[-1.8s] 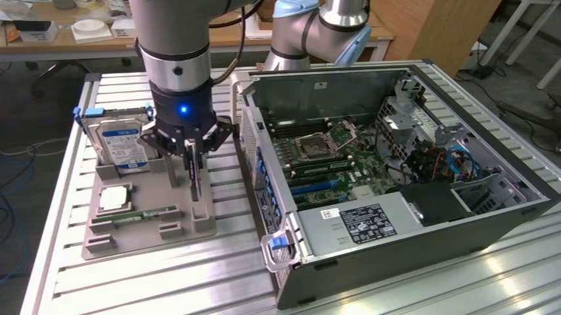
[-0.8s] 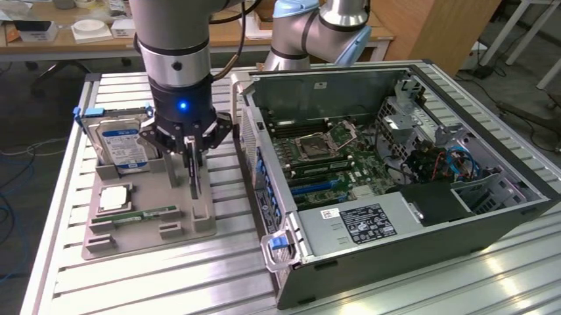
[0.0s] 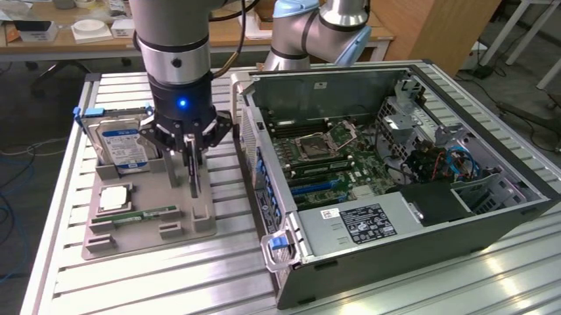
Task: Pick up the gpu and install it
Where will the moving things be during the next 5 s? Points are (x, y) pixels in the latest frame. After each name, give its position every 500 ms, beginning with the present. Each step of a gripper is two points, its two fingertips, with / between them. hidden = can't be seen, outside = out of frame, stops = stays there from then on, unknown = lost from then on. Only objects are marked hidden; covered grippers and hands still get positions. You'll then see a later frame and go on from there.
graphics card: (194, 162) (194, 161) (193, 160) (193, 158) (193, 157) (193, 156) (193, 154) (192, 153) (192, 151) stops
gripper: (198, 163)/(188, 165) (198, 163)/(188, 164) (198, 162)/(188, 163) (198, 161)/(188, 162) (198, 160)/(188, 161) (198, 159)/(187, 160) (197, 157)/(187, 158) (197, 156)/(187, 157) (197, 154)/(187, 155) stops

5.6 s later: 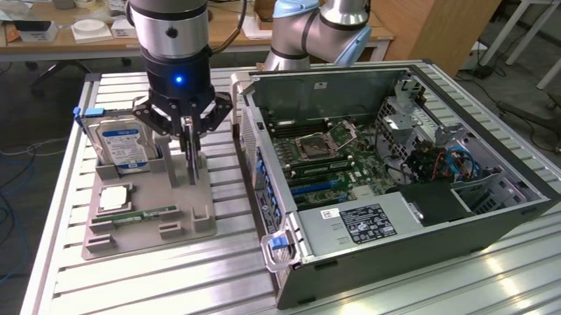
graphics card: (191, 145) (191, 144) (191, 143) (191, 141) (191, 139) (190, 137) (190, 136) (190, 134) (189, 133) stops
gripper: (196, 149)/(186, 150) (196, 148)/(185, 149) (196, 146)/(185, 147) (196, 145)/(185, 146) (195, 143)/(185, 145) (195, 142)/(184, 143) (195, 141)/(184, 142) (195, 140)/(184, 141) stops

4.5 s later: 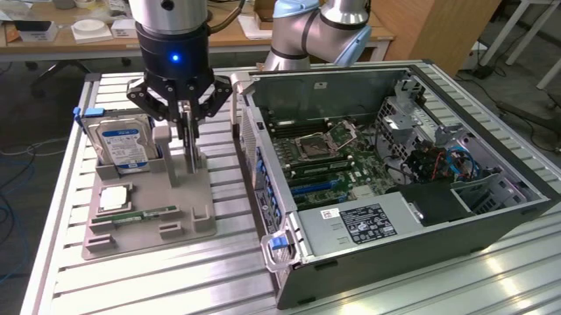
graphics card: (189, 131) (189, 130) (189, 129) (188, 127) (188, 125) (188, 123) (188, 121) (188, 119) (188, 117) stops
gripper: (194, 137)/(183, 138) (194, 136)/(183, 137) (194, 135)/(183, 136) (194, 133)/(183, 134) (194, 132)/(182, 133) (193, 130)/(182, 131) (193, 128)/(182, 129) (193, 127)/(181, 128) stops

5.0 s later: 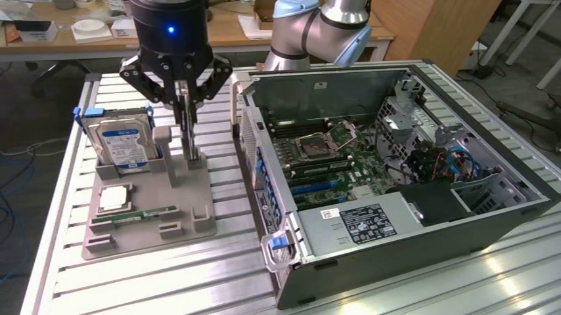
graphics card: (187, 114) (187, 112) (186, 110) (186, 109) (186, 108) (185, 106) (185, 104) (185, 103) (185, 101) (184, 98) (183, 94)
gripper: (192, 122)/(181, 123) (192, 121)/(181, 122) (192, 120)/(180, 121) (192, 119)/(180, 120) (192, 118)/(180, 118) (191, 116)/(180, 117) (191, 115)/(179, 116) (191, 114)/(179, 114) (191, 112)/(179, 112) (190, 110)/(178, 111) (190, 105)/(177, 106)

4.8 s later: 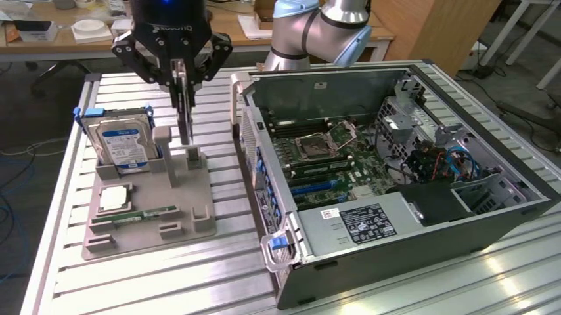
graphics card: (183, 95) (183, 93) (182, 92) (181, 91) (181, 91) (180, 89) (180, 87) (184, 86) (187, 86) (190, 86) (194, 86)
gripper: (190, 107)/(178, 108) (189, 104)/(177, 105) (189, 104)/(176, 105) (188, 104)/(175, 104) (188, 104)/(175, 104) (187, 101)/(175, 102) (187, 99)/(174, 100) (187, 99)/(175, 100) (190, 99)/(178, 99) (195, 98)/(183, 99) (200, 98)/(187, 99)

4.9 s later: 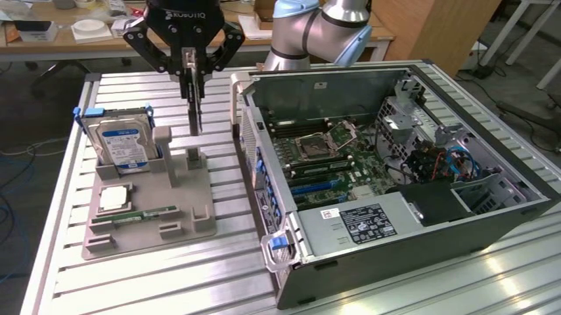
graphics card: (193, 86) (197, 85) (200, 85) (204, 85) (208, 85) (216, 84) (219, 83) (222, 83) (224, 83) (227, 82) (230, 82)
gripper: (199, 98)/(186, 99) (203, 98)/(191, 98) (206, 97)/(194, 98) (209, 97)/(196, 98) (215, 97)/(203, 97) (220, 96)/(208, 97) (222, 96)/(210, 97) (224, 96)/(213, 96) (227, 96)/(215, 96) (229, 95)/(217, 96) (231, 95)/(220, 96)

